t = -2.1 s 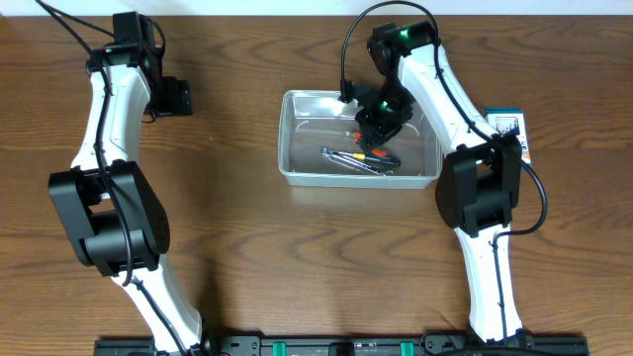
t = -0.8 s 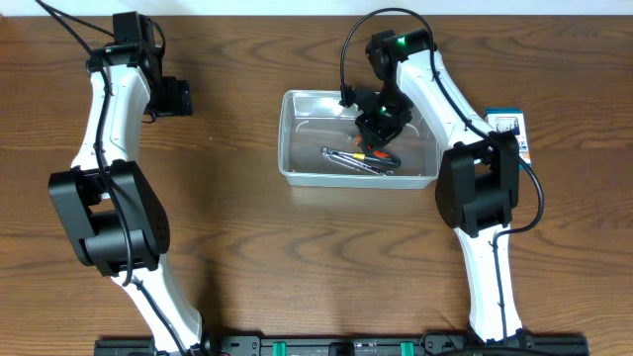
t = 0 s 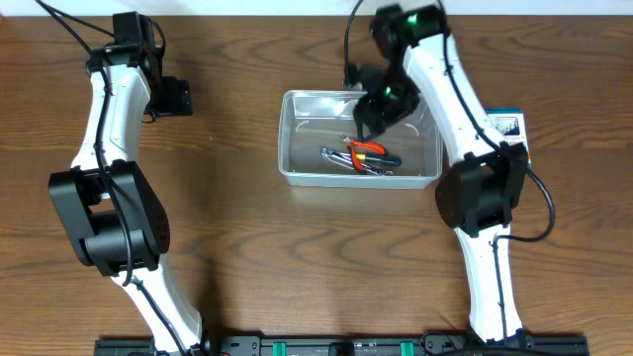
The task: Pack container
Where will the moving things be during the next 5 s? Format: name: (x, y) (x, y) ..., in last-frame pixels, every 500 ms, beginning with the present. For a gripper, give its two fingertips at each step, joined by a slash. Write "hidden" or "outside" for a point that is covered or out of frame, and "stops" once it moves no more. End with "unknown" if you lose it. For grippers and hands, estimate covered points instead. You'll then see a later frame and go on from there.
robot's right gripper: (360, 137)/(385, 121) (408, 94)/(456, 74) (509, 70)/(568, 69) (511, 59)/(564, 59) (492, 92)/(540, 96) (505, 106)/(552, 113) (495, 120)/(540, 122) (485, 130)/(528, 130) (482, 134)/(524, 133) (482, 136)/(524, 134) (484, 140)/(526, 138)

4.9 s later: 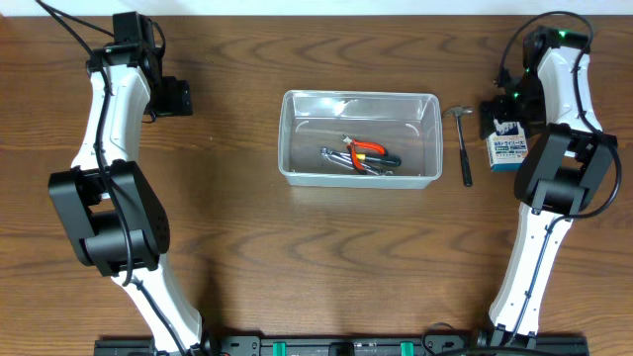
blue and white box: (505, 138) (505, 138) (507, 138) (507, 138) (509, 127) (482, 102) (436, 71) (381, 100) (336, 136) stops
black and yellow screwdriver: (369, 157) (369, 157) (369, 157) (369, 157) (369, 157) (369, 157) (369, 157) (373, 162) (378, 167) stops
robot's right gripper: (483, 138)/(525, 136) (484, 141)/(526, 139) (487, 140)/(523, 139) (488, 139)/(521, 139) (490, 130)/(522, 131) (492, 92)/(526, 91) (422, 74)/(453, 59) (358, 111)/(381, 85) (353, 149)/(372, 125) (356, 120)/(390, 94) (438, 78)/(489, 69)

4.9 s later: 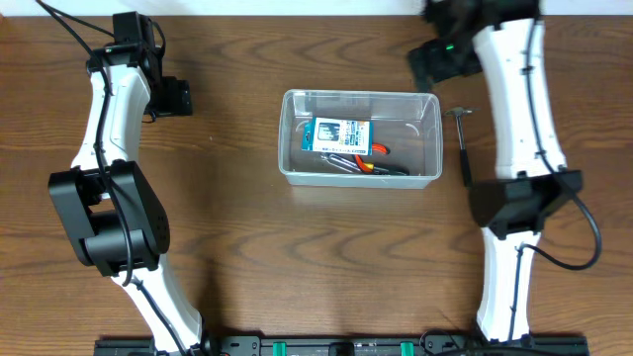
robot's right gripper: (425, 81)/(475, 68) (458, 68)/(509, 64) (454, 83)/(499, 82) (446, 110)/(490, 108) (443, 124)/(484, 123) (442, 121)/(483, 120) (446, 118)/(487, 117) (447, 119)/(487, 119) stops

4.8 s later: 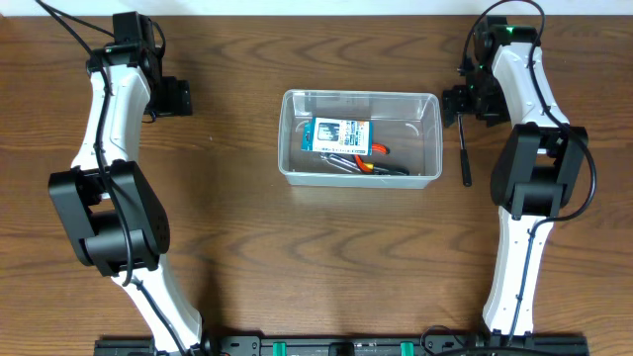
small black-handled hammer: (462, 145) (462, 145) (462, 145) (462, 145) (463, 146) (465, 146) (466, 146) (468, 143) (472, 102) (423, 87) (375, 108)
robot's right gripper: (447, 124)/(487, 124) (445, 127)/(486, 127) (444, 127)/(484, 127) (450, 125)/(476, 125) (456, 124)/(471, 124) (459, 126)/(468, 126) (461, 127)/(464, 127) (463, 126)/(465, 126) (465, 75)/(466, 75) (389, 61)/(391, 59) (348, 101)/(349, 100)

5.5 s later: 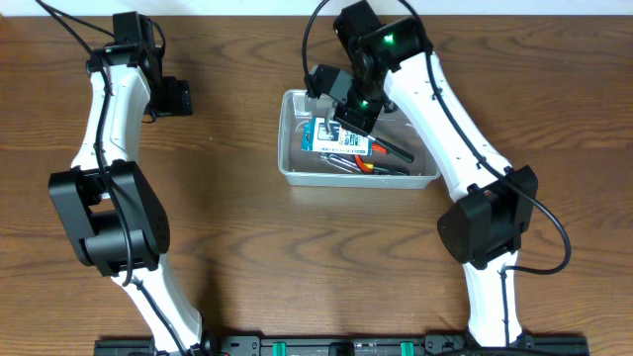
small black-handled hammer: (369, 137) (368, 144) (365, 149) (367, 152) (371, 151) (372, 155) (364, 159) stops
robot's right gripper: (345, 127)/(346, 125) (344, 135)/(344, 133) (339, 141)/(340, 139) (345, 144)/(346, 143) (352, 139)/(353, 138) (352, 147)/(354, 143) (342, 154)/(359, 126) (346, 81)/(383, 47) (441, 45)/(499, 32) (515, 103)/(579, 108) (531, 131)/(584, 148)

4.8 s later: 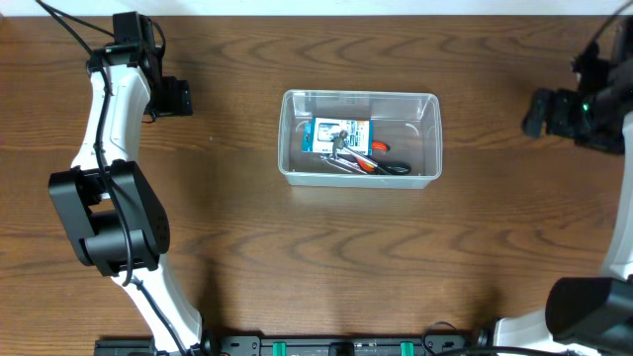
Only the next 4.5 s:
robot's right gripper: (526, 126)/(582, 140) (507, 157)/(554, 174) (503, 165)/(550, 179) (522, 151)/(576, 165) (545, 182)/(612, 202) (529, 213)/(595, 232) (537, 209)/(605, 230) (554, 203)/(625, 227) (536, 200)/(623, 201) (513, 191)/(594, 189)

